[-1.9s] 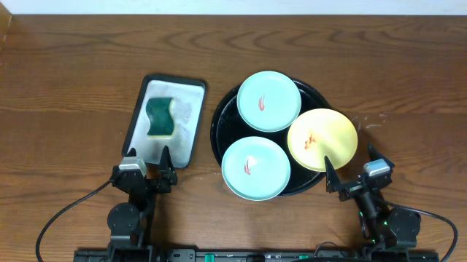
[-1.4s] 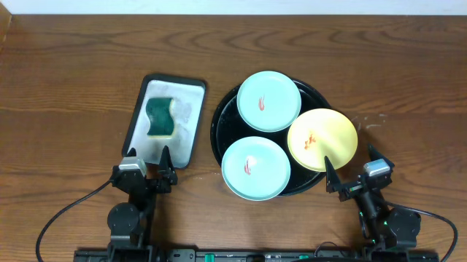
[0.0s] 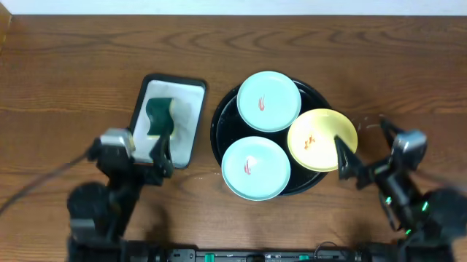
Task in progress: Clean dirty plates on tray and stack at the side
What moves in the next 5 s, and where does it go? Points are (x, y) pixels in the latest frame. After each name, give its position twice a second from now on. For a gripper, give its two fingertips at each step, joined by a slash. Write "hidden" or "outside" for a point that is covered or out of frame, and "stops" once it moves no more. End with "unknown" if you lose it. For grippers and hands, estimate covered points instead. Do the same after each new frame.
robot's left gripper: (132, 128)/(166, 130) (140, 111)/(172, 109) (142, 120)/(171, 116) (155, 123)/(170, 121) (166, 125)/(167, 124) (147, 113)/(169, 110) (160, 119)/(166, 119) (157, 121)/(171, 120) (146, 116)/(167, 116) (163, 120)/(165, 120) (156, 120)/(176, 119)
robot's right gripper: (337, 134)/(377, 118) (321, 92)/(351, 91) (297, 111)/(326, 111) (290, 114)/(321, 111) stops

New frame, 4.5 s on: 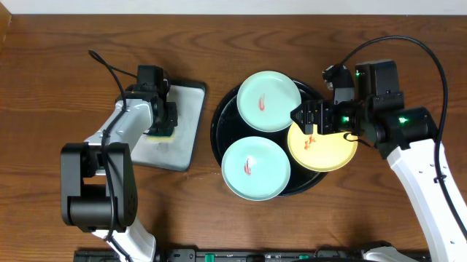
green and yellow sponge: (161, 122) (161, 123) (161, 123) (165, 115) (172, 102) (180, 90) (227, 90) (251, 92) (260, 92) (272, 102) (260, 105)
mint green plate: (269, 101) (269, 101) (269, 101) (269, 101) (269, 101) (269, 101) (274, 104) (277, 106) stops
yellow plate: (323, 140) (323, 140) (323, 140) (323, 140) (323, 140) (323, 140) (324, 148) (325, 151) stops
robot's left gripper: (163, 120)/(165, 120) (156, 120)/(176, 119) (147, 119)/(168, 117) (161, 122)/(163, 121) (161, 127)/(163, 126) (183, 85)/(186, 84) (233, 81)/(236, 81) (253, 88)/(256, 88) (262, 89)/(264, 89) (274, 99)/(276, 99) (260, 103)/(262, 103)
robot's right gripper: (292, 114)/(321, 112) (292, 114)/(321, 112) (292, 115)/(321, 112) (292, 115)/(322, 113) (295, 115)/(320, 112) (287, 102)/(304, 101) (290, 107)/(299, 107) (294, 102)/(307, 102) (304, 108)/(306, 108) stops

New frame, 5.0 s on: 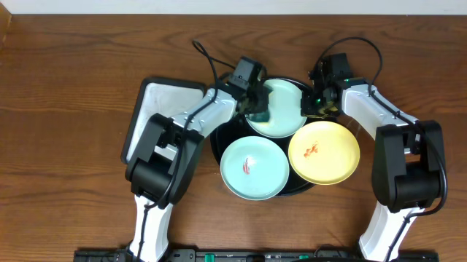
green and yellow sponge: (260, 105) (273, 101) (282, 110) (265, 105) (265, 102) (253, 99) (240, 97) (192, 111) (162, 114) (162, 119) (162, 123)
mint green plate: (276, 108) (277, 108) (278, 108) (277, 109) (276, 109) (275, 110) (274, 111) (278, 106) (280, 98) (276, 102) (272, 106)
robot's left gripper: (260, 103)/(262, 103) (274, 97)/(277, 97) (281, 109)/(284, 108) (257, 103)/(259, 103) (284, 105)/(286, 105) (256, 103)/(259, 104) (237, 88)/(239, 88) (169, 112)/(172, 112) (160, 110)/(163, 110) (161, 119)/(164, 119) (161, 120)/(164, 120)
robot's right gripper: (305, 110)/(305, 110) (305, 111)/(305, 111) (305, 111)/(305, 111) (305, 112)/(305, 112) (305, 112)/(305, 112) (304, 112)/(304, 112) (304, 113)/(304, 113) (316, 93)/(316, 93) (311, 87)/(311, 87) (290, 91)/(290, 91) (288, 92)/(288, 92)

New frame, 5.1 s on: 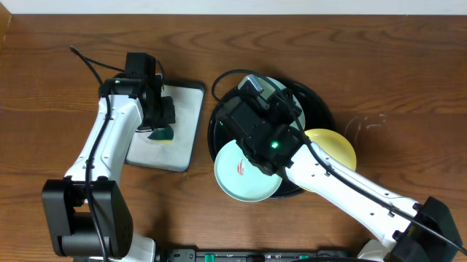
mint green plate: (271, 107) (270, 106) (269, 106) (273, 117) (310, 105) (343, 108) (370, 119) (393, 129) stops
yellow plate: (320, 161) (320, 161) (320, 161) (320, 161) (320, 161) (320, 161) (320, 161) (320, 160) (320, 152) (316, 142) (292, 122)
robot's right gripper: (288, 92)/(288, 92) (288, 91)/(288, 91) (286, 91)/(286, 91) (287, 98)/(287, 98) (342, 105)/(342, 105) (418, 127)/(418, 127) (418, 135)/(427, 148) (374, 131)/(389, 141) (348, 173)/(359, 177) (351, 141)/(351, 141) (322, 111)/(322, 111)

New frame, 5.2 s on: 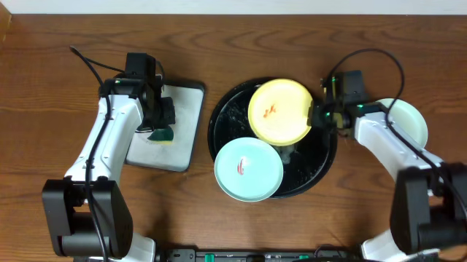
green and yellow sponge: (162, 124) (163, 122) (169, 134) (167, 119) (170, 115) (239, 102) (269, 110) (268, 117) (276, 122) (281, 122) (273, 117)
yellow plate: (281, 112) (282, 118) (282, 119) (282, 119) (282, 119) (282, 121) stops
robot's left gripper: (161, 121)/(164, 121) (163, 118)/(166, 118) (169, 131)/(172, 131) (166, 117)/(169, 117) (167, 113)/(170, 112) (244, 91)/(247, 92) (279, 114)/(281, 113) (263, 118)/(266, 118) (276, 121)/(278, 120) (279, 126)/(281, 126) (263, 117)/(265, 117)
robot's right gripper: (312, 115)/(312, 115) (311, 122)/(311, 122) (312, 122)/(312, 122) (312, 123)/(312, 123) stops

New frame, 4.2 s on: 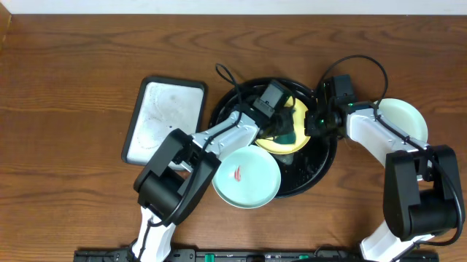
green and yellow sponge: (285, 125) (278, 120) (270, 115) (277, 115) (270, 120) (284, 133) (257, 115) (220, 119) (183, 124) (154, 127) (154, 127)
yellow plate: (282, 124) (281, 124) (280, 124) (282, 124) (280, 124) (281, 128) (280, 125) (284, 119) (288, 113) (290, 108) (285, 106)
robot's left gripper: (286, 125)/(288, 124) (265, 120)/(267, 119) (271, 112)/(274, 112) (273, 109)/(275, 110) (272, 118)/(274, 119) (293, 135)/(295, 135) (266, 111)/(269, 112) (246, 90)/(249, 90) (170, 113)/(173, 113) (151, 123)/(154, 122) (151, 123)/(154, 122)
robot's right gripper: (310, 126)/(310, 126) (310, 126)/(310, 126) (310, 126)/(310, 126) (310, 127)/(310, 127) (310, 127)/(310, 127) (310, 128)/(310, 128) (310, 128)/(310, 128) (312, 128)/(312, 128) (325, 110)/(325, 110) (321, 96)/(321, 96) (308, 96)/(308, 96)

